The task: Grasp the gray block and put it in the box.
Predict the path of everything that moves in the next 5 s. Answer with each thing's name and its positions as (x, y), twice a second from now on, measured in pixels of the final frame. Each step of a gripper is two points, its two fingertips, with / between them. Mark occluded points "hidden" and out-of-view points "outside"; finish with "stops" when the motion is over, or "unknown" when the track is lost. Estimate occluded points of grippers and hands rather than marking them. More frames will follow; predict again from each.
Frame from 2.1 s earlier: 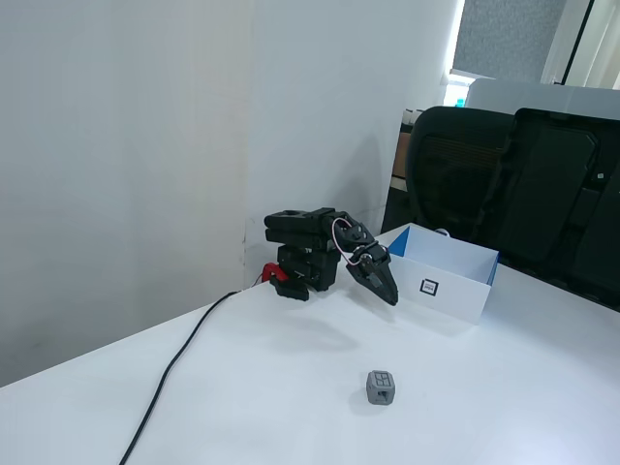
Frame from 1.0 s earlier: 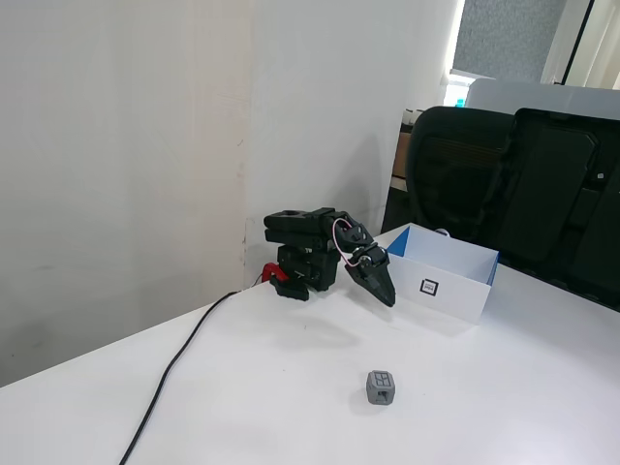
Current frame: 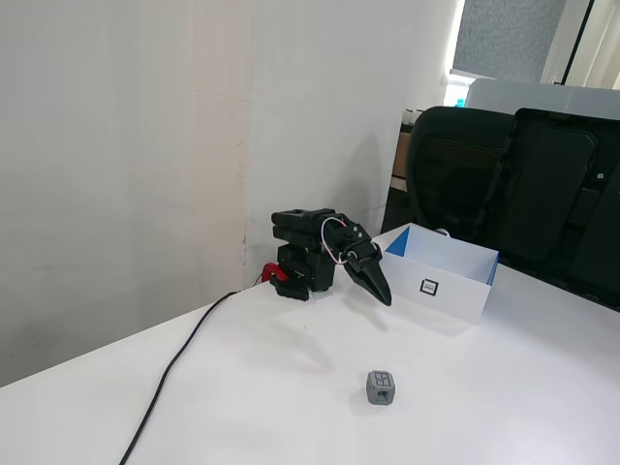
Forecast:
black robot gripper: (387, 306)/(390, 304) (381, 309)/(384, 307) (374, 315)/(377, 314) (367, 322)/(369, 322) (360, 328)/(361, 330) (361, 343)/(362, 346) (369, 354)/(370, 363) (374, 365)/(376, 376) (378, 376)/(381, 387) stops

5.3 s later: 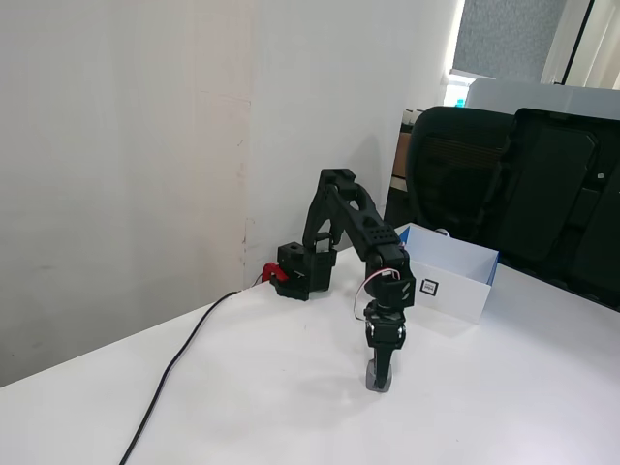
gray block: (379, 376) (380, 352) (395, 316) (412, 283) (421, 249) (415, 227) (429, 225) hidden hidden hidden hidden
black robot gripper: (378, 376)/(380, 387) (379, 352)/(381, 364) (393, 316)/(398, 325) (407, 282)/(420, 289) (414, 248)/(432, 251) (407, 228)/(425, 228) (420, 225)/(440, 225) (433, 228)/(476, 212) (436, 229)/(459, 226) (427, 236)/(436, 236) (410, 251)/(415, 249)

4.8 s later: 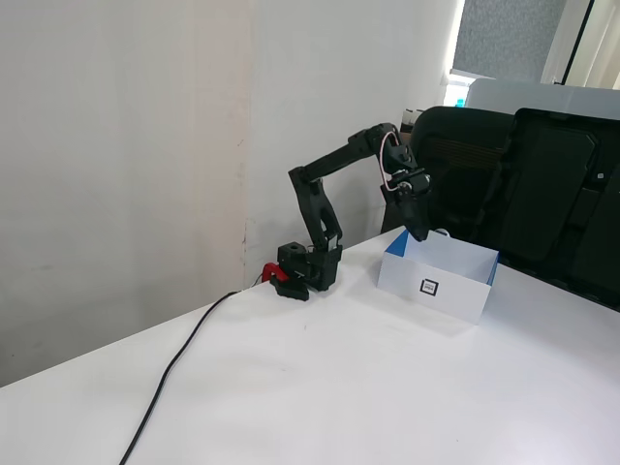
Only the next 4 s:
black robot gripper: (419, 241)/(424, 239) (396, 266)/(400, 264) (375, 290)/(378, 289) (376, 306)/(381, 304) (378, 312)/(382, 310) stops

